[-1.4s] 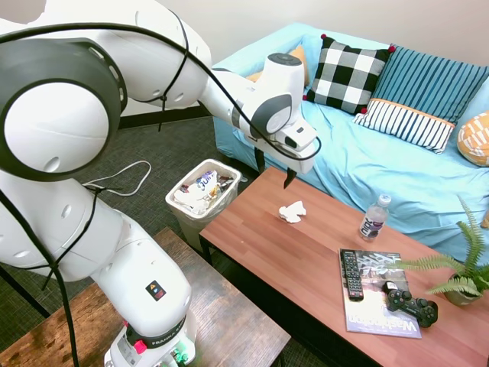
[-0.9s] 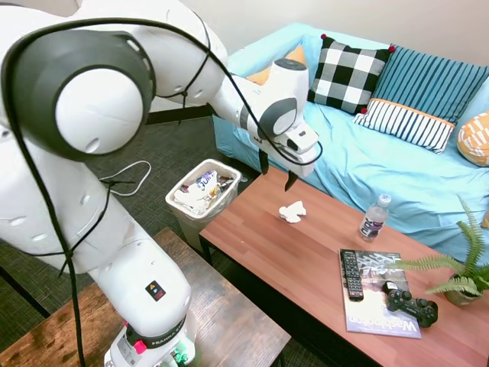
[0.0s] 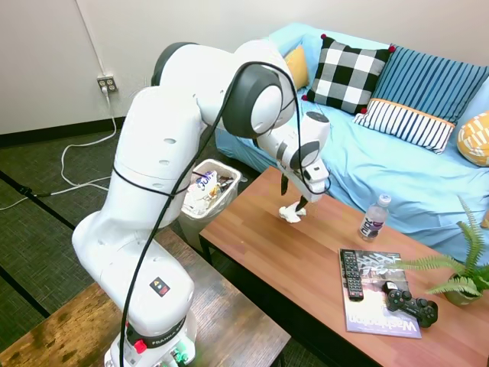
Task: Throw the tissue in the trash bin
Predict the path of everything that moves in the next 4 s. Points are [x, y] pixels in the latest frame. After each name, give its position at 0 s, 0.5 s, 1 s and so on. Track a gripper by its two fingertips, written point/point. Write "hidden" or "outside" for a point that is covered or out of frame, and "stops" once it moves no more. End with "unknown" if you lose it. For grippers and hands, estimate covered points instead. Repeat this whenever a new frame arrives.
crumpled white tissue: [293, 212] [293, 212] [293, 212] [293, 214] [293, 214] [256, 186] [222, 163] [208, 167] [206, 171]
gripper: [298, 209]/[286, 194] [303, 219]/[291, 204] [302, 221]/[290, 207] [299, 216]/[292, 208] [298, 214]/[291, 205] [278, 168]/[278, 168] [219, 160]/[219, 160] [208, 163]/[208, 163] [210, 165]/[205, 163]

